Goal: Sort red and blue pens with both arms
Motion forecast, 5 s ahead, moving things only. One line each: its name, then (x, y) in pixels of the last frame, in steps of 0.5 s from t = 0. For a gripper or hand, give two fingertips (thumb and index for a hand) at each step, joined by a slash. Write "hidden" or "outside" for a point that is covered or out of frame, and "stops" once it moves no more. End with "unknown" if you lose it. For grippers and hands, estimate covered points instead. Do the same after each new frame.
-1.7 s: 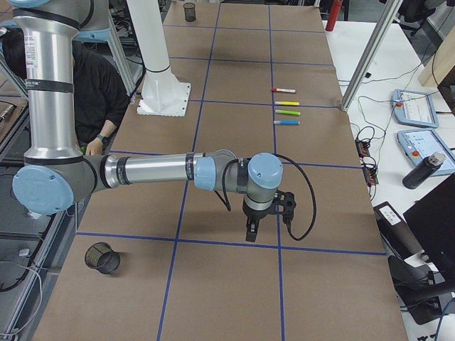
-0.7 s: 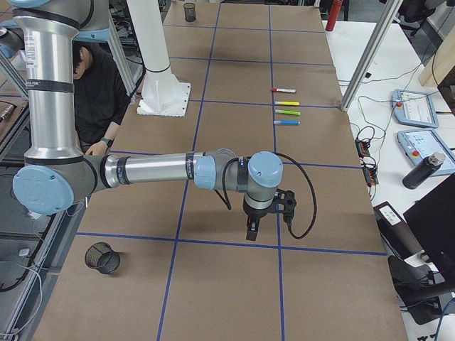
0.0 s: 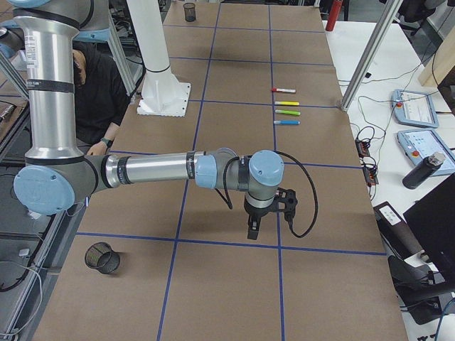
hand on the left: outside outside (40, 110)/(43, 104) (73, 145)/(72, 150) (80, 154)/(77, 160) (86, 160)/(81, 167) (90, 166)/(85, 173) stops
robot's left gripper: outside outside/(262, 2) (273, 6)/(271, 12) (279, 27)/(277, 33) (279, 52)/(277, 59) (278, 68)/(278, 76) (280, 77)/(279, 86) (280, 84)/(280, 92) (277, 87)/(277, 95) stops
robot's right gripper: (254, 210)/(252, 235) (269, 196)/(269, 220) (280, 182)/(284, 204) (283, 189)/(288, 211) (290, 169)/(293, 189) (293, 153)/(295, 171) (289, 137)/(291, 154) (286, 130)/(288, 146) stops

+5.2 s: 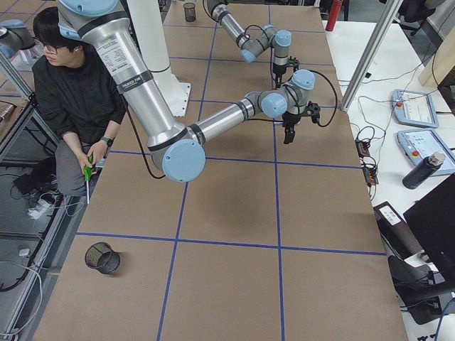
white pen with red cap: (284, 90) (288, 85) (289, 75) (289, 63) (289, 50) (290, 47) (290, 45) stops
green-handled reacher tool: (88, 180) (88, 180) (88, 180) (88, 180) (88, 180) (91, 177) (95, 173) (98, 169) stops
hand on the left: (91, 166)/(85, 173) (91, 166)/(85, 173) (91, 166)/(85, 173) (91, 166)/(86, 173) (92, 166)/(86, 173) (93, 166)/(89, 174) (94, 166)/(92, 174) stops
hand on the right: (88, 156)/(92, 164) (88, 156)/(92, 164) (88, 156)/(92, 164) (89, 156)/(92, 165) (89, 156)/(92, 165) (91, 156)/(95, 165) (93, 157)/(98, 164) stops
robot's left gripper: (276, 91)/(276, 94) (280, 89)/(280, 91) (288, 77)/(288, 78) (288, 62)/(289, 64) (283, 52)/(283, 53) (282, 49)/(283, 50) stops
robot's right gripper: (284, 128)/(286, 143) (285, 128)/(286, 143) (284, 120)/(286, 134) (285, 111)/(285, 124) (284, 112)/(285, 124) (281, 113)/(281, 124) (281, 118)/(282, 128) (281, 120)/(281, 127) stops

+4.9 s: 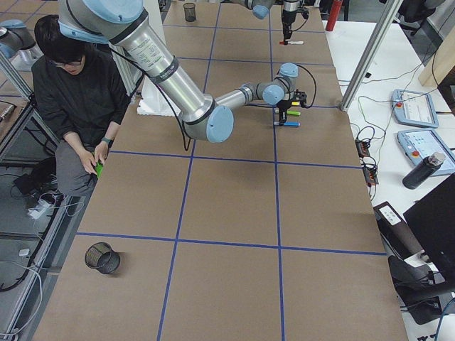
blue pen: (287, 124) (287, 124) (287, 124) (287, 124) (287, 124) (287, 123) (287, 131) (287, 142) (288, 153) (276, 174) (257, 201)
white pen with red cap: (291, 43) (291, 42) (291, 42) (291, 42) (291, 42) (291, 42) (289, 37) (287, 30) (284, 23) hidden hidden
green-handled reacher tool: (98, 170) (96, 171) (94, 173) (91, 176) (88, 178) (87, 180) (82, 184) (74, 191) (67, 198) (62, 201) (58, 202)
hand on the left: (96, 165)/(96, 174) (94, 165)/(93, 174) (93, 165)/(91, 175) (92, 165)/(88, 174) (91, 165)/(85, 174) (91, 167)/(84, 174) (86, 165)/(78, 171) (78, 162)/(70, 167) (70, 158)/(62, 163) outside outside
hand on the right: (96, 158)/(102, 164) (96, 158)/(101, 166) (95, 158)/(99, 167) (93, 158)/(97, 166) (91, 158)/(94, 166) (90, 157)/(93, 165) (89, 157)/(92, 164) (89, 156)/(92, 163) (89, 155)/(91, 162) outside outside
robot's left gripper: (284, 46)/(285, 47) (284, 46)/(284, 47) (284, 46)/(284, 47) (284, 46)/(284, 47) (284, 45)/(285, 47) (284, 45)/(284, 47) (283, 45)/(284, 46) (279, 40)/(280, 42) (277, 29)/(277, 30) (272, 16)/(272, 17) (263, 3)/(262, 4)
robot's right gripper: (281, 122)/(281, 126) (281, 122)/(281, 126) (281, 122)/(281, 126) (280, 122)/(280, 126) (280, 122)/(280, 126) (279, 122)/(280, 126) (281, 119)/(281, 121) (283, 119)/(284, 121) (281, 148)/(282, 150) (272, 176)/(274, 179) (248, 201)/(250, 204)

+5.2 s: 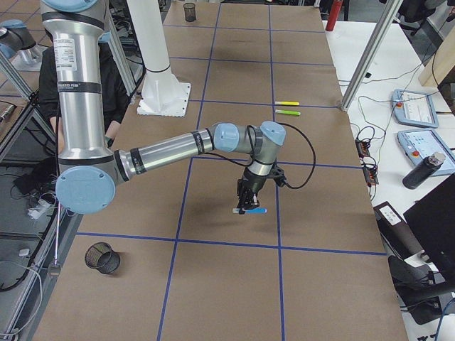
blue pen: (250, 211) (234, 218) (218, 225) (205, 229) (205, 224) (206, 222) (207, 221) (208, 221) (208, 222) (207, 222) (200, 223)
green-handled reacher tool: (57, 202) (60, 199) (64, 196) (68, 191) (74, 181) (70, 186) (65, 194) (63, 195) (61, 195) (60, 197) (60, 199)
robot's left gripper: outside/(255, 1) outside outside outside outside outside outside outside outside outside outside
robot's right gripper: (240, 210)/(241, 213) (221, 231)/(222, 236) (206, 236)/(207, 241) (192, 224)/(191, 229) (193, 220)/(192, 225) (195, 218)/(194, 223) (196, 217)/(195, 222) (197, 217)/(196, 222) (196, 217)/(196, 222) (197, 217)/(196, 222) (193, 218)/(192, 223)

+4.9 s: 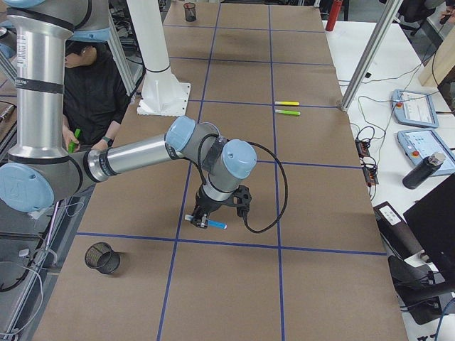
blue pen: (205, 222) (176, 228) (146, 235) (119, 240) (100, 241) (82, 241) (78, 239) (78, 239) (89, 246) (100, 253) (103, 255)
green-handled reacher tool: (59, 199) (62, 200) (66, 200) (69, 201) (70, 200) (72, 199) (75, 189) (78, 180) (78, 178) (77, 175) (78, 174)
robot's right gripper: (194, 217)/(194, 222) (178, 217)/(177, 222) (145, 226)/(143, 231) (114, 233)/(111, 238) (91, 235)/(88, 240) (81, 233)/(77, 238) (75, 228)/(71, 233) (76, 230)/(72, 235) (85, 233)/(71, 249) (109, 255)/(90, 281) (154, 279)/(139, 308)

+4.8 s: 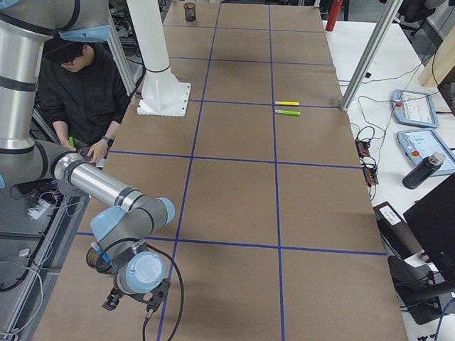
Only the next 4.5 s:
robot's right gripper: (131, 270)/(113, 297) (179, 274)/(167, 304) (211, 256)/(204, 287) (233, 240)/(225, 268) (242, 221)/(235, 247) (248, 212)/(242, 238) stops

